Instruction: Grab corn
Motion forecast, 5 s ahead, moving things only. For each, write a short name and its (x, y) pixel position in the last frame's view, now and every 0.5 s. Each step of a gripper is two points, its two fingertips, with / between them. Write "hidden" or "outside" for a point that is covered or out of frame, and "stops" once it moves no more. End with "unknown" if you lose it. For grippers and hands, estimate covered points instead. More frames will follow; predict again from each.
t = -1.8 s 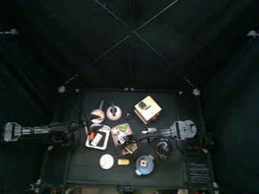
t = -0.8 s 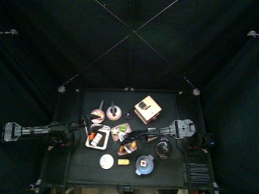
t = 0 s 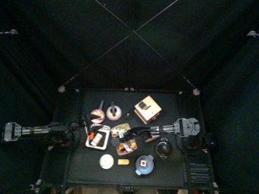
robot's left gripper: (101, 117)/(103, 126) (101, 117)/(103, 126) (101, 118)/(103, 126) (102, 119)/(103, 128) (110, 132)/(109, 142) (124, 138)/(124, 148) (130, 141)/(131, 150) (132, 142)/(133, 151) (133, 142)/(134, 151) (132, 142)/(133, 150) (131, 141)/(132, 149)
robot's right gripper: (120, 150)/(116, 141) (119, 147)/(117, 138) (118, 140)/(120, 131) (117, 145)/(120, 138) (126, 138)/(128, 130) (138, 131)/(140, 123) (144, 129)/(146, 121) stops

